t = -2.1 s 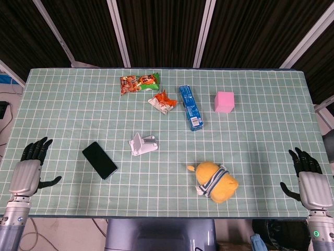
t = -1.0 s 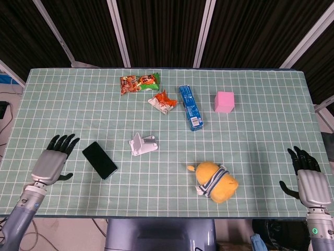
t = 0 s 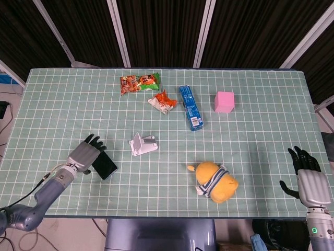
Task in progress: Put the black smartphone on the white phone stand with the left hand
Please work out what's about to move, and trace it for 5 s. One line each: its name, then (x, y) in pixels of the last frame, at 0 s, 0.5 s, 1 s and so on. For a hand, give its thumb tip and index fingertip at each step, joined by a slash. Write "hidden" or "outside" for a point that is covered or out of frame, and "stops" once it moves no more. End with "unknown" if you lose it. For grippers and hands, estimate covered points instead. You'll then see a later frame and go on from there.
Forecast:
black smartphone: (100, 160) (100, 160) (100, 160) (100, 160) (100, 160) (99, 160) (99, 161) (103, 151) (111, 142) (120, 140) (127, 138)
left robot hand: (90, 172)/(106, 147) (94, 174)/(110, 151) (95, 174)/(110, 152) (97, 174)/(111, 152) (97, 173)/(111, 152) (97, 173)/(111, 153) (97, 173)/(111, 153) (101, 163)/(113, 142) (112, 153)/(116, 131) (124, 151)/(121, 129) (132, 149)/(127, 129)

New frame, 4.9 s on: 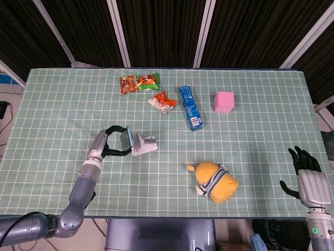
black smartphone: (126, 139) (131, 135) (133, 136) (134, 137) (134, 137) (135, 138) (136, 138) (136, 138) (133, 133) (138, 137) (138, 137)
left robot hand: (131, 150)/(126, 130) (136, 146)/(130, 128) (137, 147)/(131, 130) (138, 148)/(132, 131) (138, 148)/(133, 131) (138, 148)/(134, 131) (139, 149)/(135, 131) (139, 149)/(135, 131) (136, 142)/(133, 127) (136, 146)/(134, 127) (131, 150)/(125, 124)

